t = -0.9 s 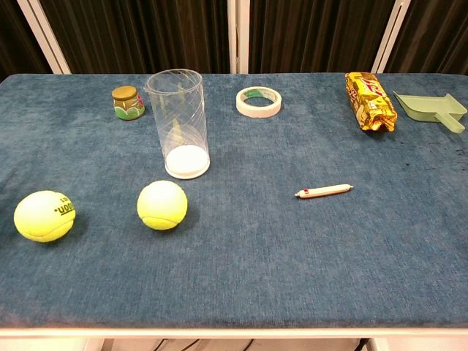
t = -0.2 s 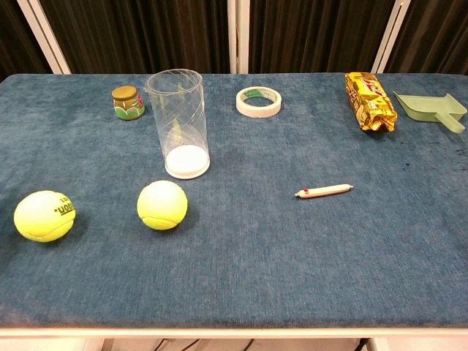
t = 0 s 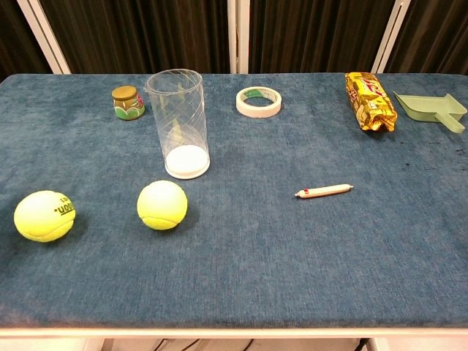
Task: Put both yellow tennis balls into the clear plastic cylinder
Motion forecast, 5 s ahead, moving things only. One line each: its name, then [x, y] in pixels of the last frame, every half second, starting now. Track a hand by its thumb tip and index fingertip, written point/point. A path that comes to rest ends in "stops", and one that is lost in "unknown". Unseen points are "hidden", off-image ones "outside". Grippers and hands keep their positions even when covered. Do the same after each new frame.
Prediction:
yellow tennis ball with black logo: [45, 216] [45, 216] [45, 216] [42, 218] [43, 162] [119, 72] [157, 58] [177, 132] [182, 148] stops
left robot hand: outside [0, 227]/[37, 139] [34, 260]/[77, 176] [45, 241]/[65, 197] [50, 189]/[64, 141] [127, 97]/[137, 47] [165, 81]/[175, 36] [169, 77]/[185, 14] [150, 104]/[170, 47] [115, 199]/[140, 149] [140, 241]/[186, 170]

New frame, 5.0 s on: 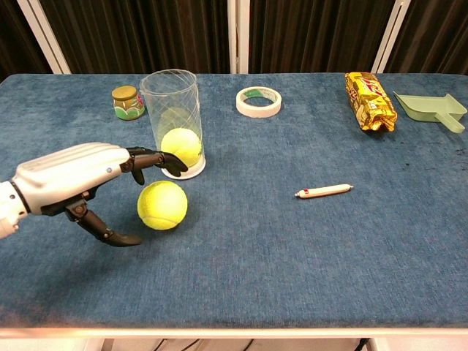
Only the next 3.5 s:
plain yellow tennis ball: [162, 205] [158, 209] [154, 185] [157, 86] [160, 41] [167, 84] [174, 114] [175, 113]
left robot hand: [140, 241]/[186, 170] [154, 232]/[178, 194] [154, 209]/[173, 165] [160, 107]/[174, 62] [166, 60]/[177, 14] [166, 81]/[179, 23] [98, 102]/[109, 14] [2, 133]/[6, 26]

